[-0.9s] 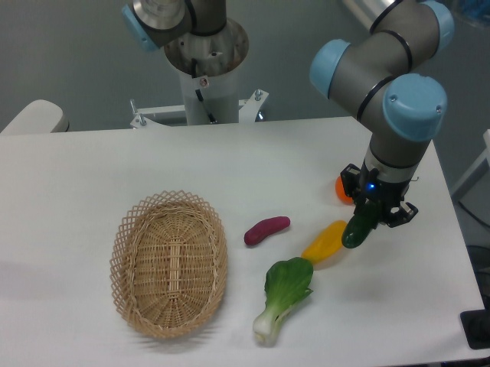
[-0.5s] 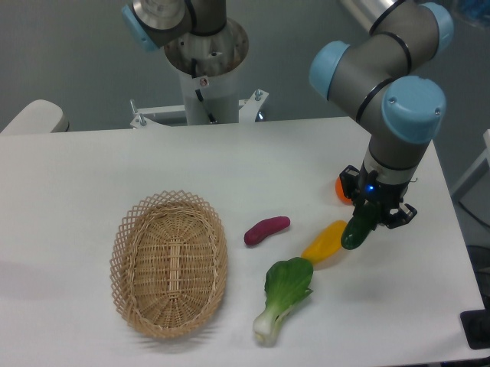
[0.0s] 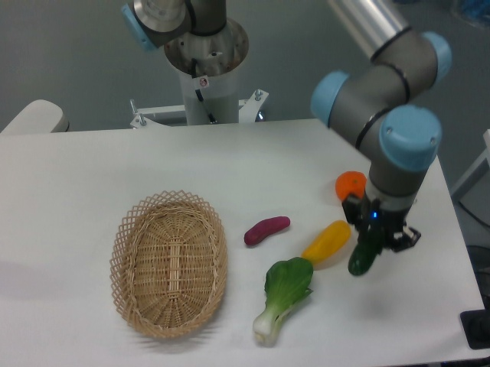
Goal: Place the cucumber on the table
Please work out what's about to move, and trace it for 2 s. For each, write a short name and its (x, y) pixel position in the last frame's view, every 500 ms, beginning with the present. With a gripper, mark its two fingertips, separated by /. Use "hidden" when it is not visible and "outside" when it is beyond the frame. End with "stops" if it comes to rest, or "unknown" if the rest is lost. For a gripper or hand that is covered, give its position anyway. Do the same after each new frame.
green cucumber: (367, 250) (367, 294) (362, 300) stops
gripper: (378, 246)/(369, 240) (376, 295)/(367, 289) (366, 298)/(357, 292) (387, 308)/(350, 282) (389, 278)/(352, 246)

